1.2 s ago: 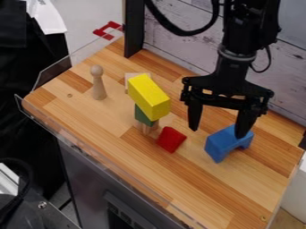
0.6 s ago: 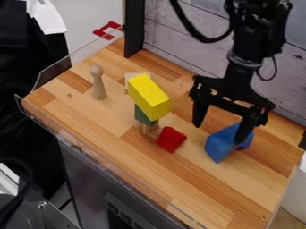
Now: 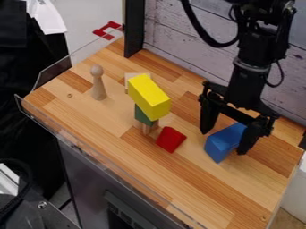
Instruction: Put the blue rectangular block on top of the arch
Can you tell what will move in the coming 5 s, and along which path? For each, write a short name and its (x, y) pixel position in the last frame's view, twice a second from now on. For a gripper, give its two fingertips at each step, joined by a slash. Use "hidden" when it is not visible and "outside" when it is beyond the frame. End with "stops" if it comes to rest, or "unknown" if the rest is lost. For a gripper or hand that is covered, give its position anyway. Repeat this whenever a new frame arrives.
blue arch block: (229, 142) (229, 143) (230, 136) (203, 107) (175, 79) (153, 58) (151, 70) (157, 77) (157, 81) stops
black robot gripper: (204, 133)/(240, 154) (209, 141)/(241, 160) (214, 141)/(242, 150) (187, 115)/(217, 118) (161, 88)/(192, 86) (139, 70)/(171, 63) (139, 83)/(169, 74) (146, 91)/(175, 79) (147, 94)/(176, 82) stops

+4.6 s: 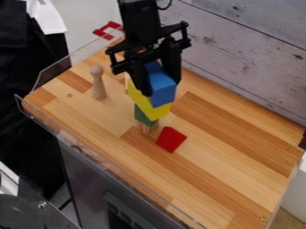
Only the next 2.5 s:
blue arch block: (157, 83) (156, 83) (155, 82) (152, 82) stops
black robot gripper: (148, 97)/(176, 85) (147, 96)/(175, 84) (146, 95)/(174, 84) (142, 95)/(173, 82) (146, 84)/(186, 76) (150, 74)/(198, 69)

